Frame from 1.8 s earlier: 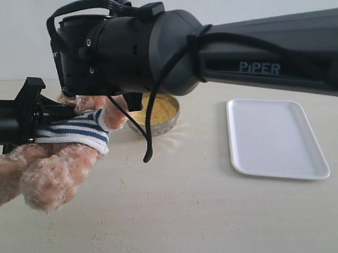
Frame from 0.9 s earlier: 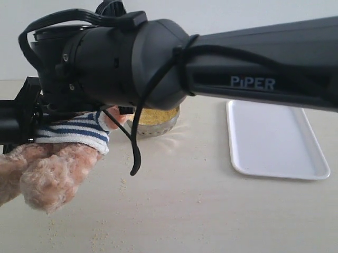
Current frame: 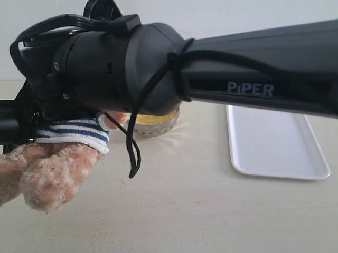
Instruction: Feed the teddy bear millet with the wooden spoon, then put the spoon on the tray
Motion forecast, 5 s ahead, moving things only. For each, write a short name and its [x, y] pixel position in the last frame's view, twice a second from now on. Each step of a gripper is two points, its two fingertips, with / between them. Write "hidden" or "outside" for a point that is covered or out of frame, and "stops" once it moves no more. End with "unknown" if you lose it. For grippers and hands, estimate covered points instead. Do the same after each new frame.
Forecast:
dark red wooden spoon: hidden hidden hidden hidden hidden [182, 92] hidden hidden [173, 96] [174, 104] hidden
robot's left gripper: [71, 132]/[80, 113] [71, 132]/[80, 113] [71, 132]/[80, 113] [71, 132]/[80, 113] [66, 134]/[76, 115] [62, 135]/[73, 116] [61, 136]/[71, 117] [57, 136]/[68, 117] [60, 135]/[70, 115] stops
robot's right gripper: [129, 51]/[126, 40] [128, 54]/[126, 43] [130, 62]/[129, 51] [173, 80]/[176, 71] [209, 93]/[212, 85] [195, 87]/[193, 79] [184, 83]/[181, 76] [183, 84]/[179, 77] [190, 92]/[187, 85] [198, 104]/[196, 97] [201, 105]/[198, 98]

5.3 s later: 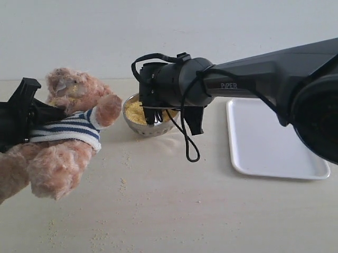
teddy bear in striped shirt: [61, 136] [60, 137] [59, 139] [58, 141] [60, 140] [60, 140] [60, 140] [60, 147] [59, 153] [59, 160] [59, 160]
dark red wooden spoon: hidden [181, 108] [187, 97] [170, 84] [156, 72] [153, 77] [153, 99] [142, 101] [130, 104] [118, 106] [108, 100]
robot's left gripper: [60, 136]/[69, 115] [59, 136]/[69, 116] [55, 136]/[66, 118] [54, 136]/[67, 118] [58, 135]/[70, 117] [59, 134]/[71, 116] [60, 134]/[71, 116] [60, 134]/[71, 116] [60, 156]/[71, 136] stops
robot's right gripper: [202, 103]/[200, 96] [198, 112]/[199, 104] [212, 107]/[214, 100] [190, 101]/[194, 94] [173, 94]/[179, 88] [163, 85]/[170, 80] [166, 121]/[173, 117] [167, 123]/[172, 115] [169, 113]/[173, 104] [141, 117]/[144, 107] [124, 114]/[126, 105]

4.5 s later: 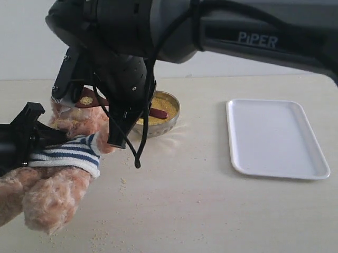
teddy bear in striped shirt: [59, 160] [59, 160] [60, 159] [60, 157] [60, 157] [60, 157] [60, 156] stops
dark red wooden spoon: [118, 106] [108, 100] [98, 93] hidden hidden hidden hidden hidden hidden [91, 77] hidden
robot's left gripper: [59, 157]/[71, 138] [61, 157]/[72, 137] [61, 157]/[72, 137] [61, 154]/[72, 134] [61, 154]/[72, 134] [61, 154]/[72, 134] [61, 152]/[72, 133] stops
robot's right gripper: [141, 117]/[144, 107] [124, 114]/[126, 105] [117, 102]/[119, 92] [125, 103]/[125, 94] [121, 90]/[120, 80] [121, 90]/[120, 81] [128, 85]/[127, 75] [125, 83]/[125, 73] [118, 79]/[118, 69] [114, 79]/[114, 69] [116, 92]/[115, 81]

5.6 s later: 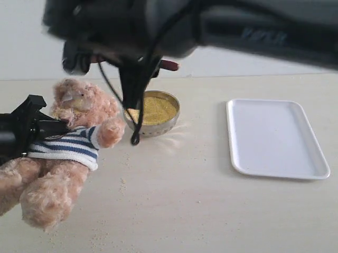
teddy bear in striped shirt: [59, 153] [57, 154] [58, 159] [60, 164] [62, 170] [65, 173] [67, 171] [68, 169] stops
dark red wooden spoon: [127, 60] [245, 70] [266, 121] [262, 134] [261, 130] [260, 128] [259, 128] [257, 126] [255, 126] [253, 125] [251, 124]
robot's left gripper: [59, 147]/[71, 130] [57, 141]/[71, 126] [54, 140]/[69, 127] [64, 155]/[78, 142] [61, 150]/[76, 140] [53, 153]/[85, 132] [53, 153]/[85, 131] [31, 131]/[66, 116] outside outside outside
robot's right gripper: [143, 73]/[144, 62] [258, 56]/[266, 50] [278, 153]/[286, 149] [272, 154]/[279, 150] [272, 153]/[279, 149] [270, 154]/[277, 150] [270, 154]/[277, 150] [267, 151]/[275, 147] [265, 151]/[273, 148] [261, 152]/[269, 148] [259, 150]/[267, 147]

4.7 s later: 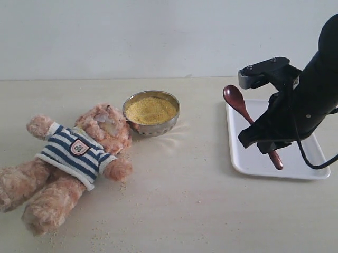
dark red wooden spoon: [251, 124] [251, 123] [250, 125] [251, 130] [252, 133] [251, 122] [255, 99] [284, 84] [278, 97] [270, 100] [269, 115]
robot's right gripper: [259, 150]/[267, 147] [259, 150]/[267, 146] [257, 150]/[265, 146] [261, 157]/[269, 153] [262, 160]/[269, 156] [258, 150]/[265, 147] [254, 130]/[262, 127] [285, 106]/[294, 105] [280, 123]/[288, 122] [271, 120]/[279, 119] [271, 137]/[278, 136]

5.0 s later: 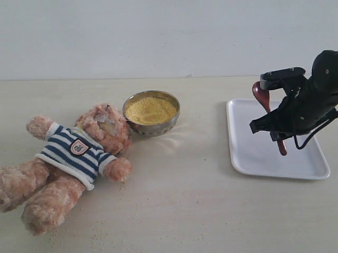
dark red wooden spoon: [269, 115] [270, 115] [269, 132] [268, 138] [267, 139] [266, 140] stops
robot's right gripper: [271, 137]/[278, 136] [275, 134]/[282, 132] [273, 157]/[280, 155] [273, 156]/[280, 154] [273, 156]/[281, 154] [264, 155]/[287, 150] [287, 94]/[291, 93] outside outside outside outside

